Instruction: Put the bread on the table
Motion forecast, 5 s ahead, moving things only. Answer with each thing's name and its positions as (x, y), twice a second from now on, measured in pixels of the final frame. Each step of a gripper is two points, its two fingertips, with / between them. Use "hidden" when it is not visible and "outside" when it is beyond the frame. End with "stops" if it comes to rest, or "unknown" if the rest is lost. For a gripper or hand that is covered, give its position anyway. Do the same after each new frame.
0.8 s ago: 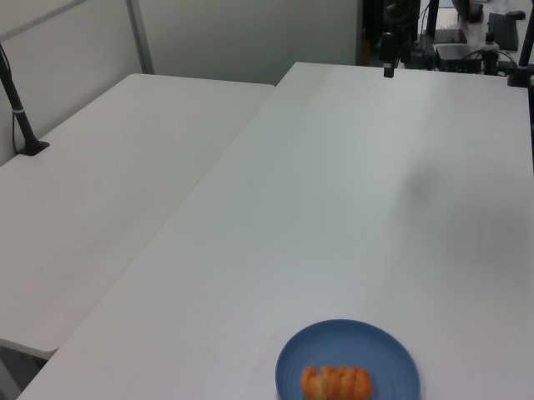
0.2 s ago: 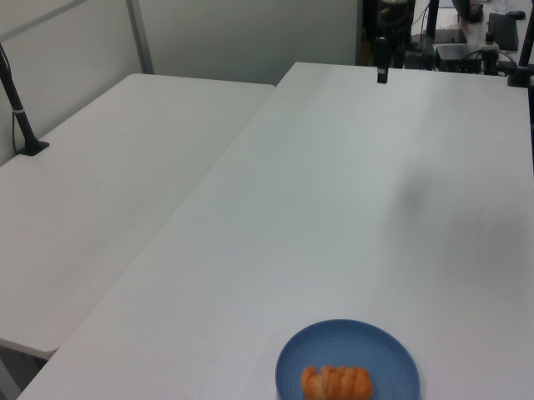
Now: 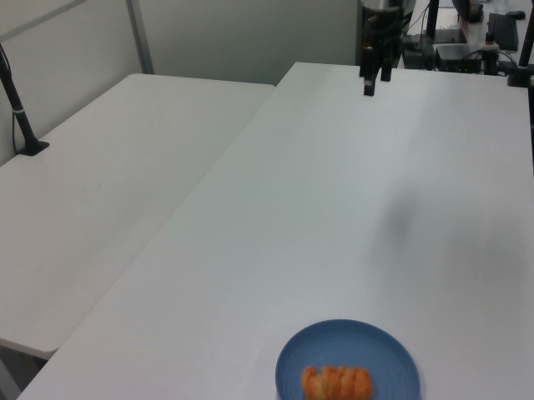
golden bread: (336, 385) (336, 385) (336, 385) (336, 385) (327, 385) (323, 387) (324, 354) (331, 246) (362, 150) (398, 138) (408, 157)
blue plate: (348, 380) (348, 380) (348, 380) (348, 380) (340, 380) (334, 382) stops
gripper: (384, 83)/(368, 97) (356, 127)/(337, 141) (344, 230)/(334, 256) (349, 342)/(348, 383) (334, 375)/outside (326, 388)/outside (333, 374)/(333, 378) (328, 237)/(327, 240) (364, 141)/(363, 143) (403, 137)/(402, 138) (413, 166)/(412, 168)

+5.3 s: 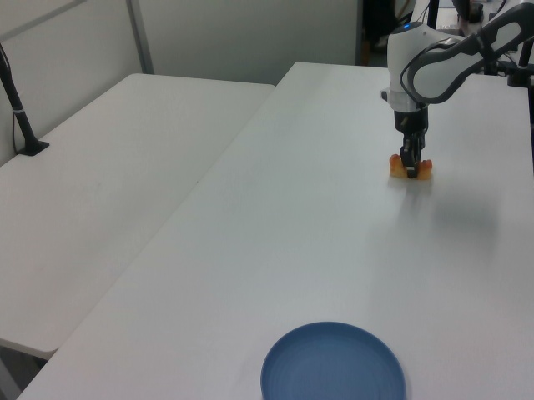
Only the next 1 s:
golden bread: (411, 168) (415, 161) (421, 158)
gripper: (416, 170)/(413, 177) (421, 158)/(414, 176) (419, 127)/(409, 144)

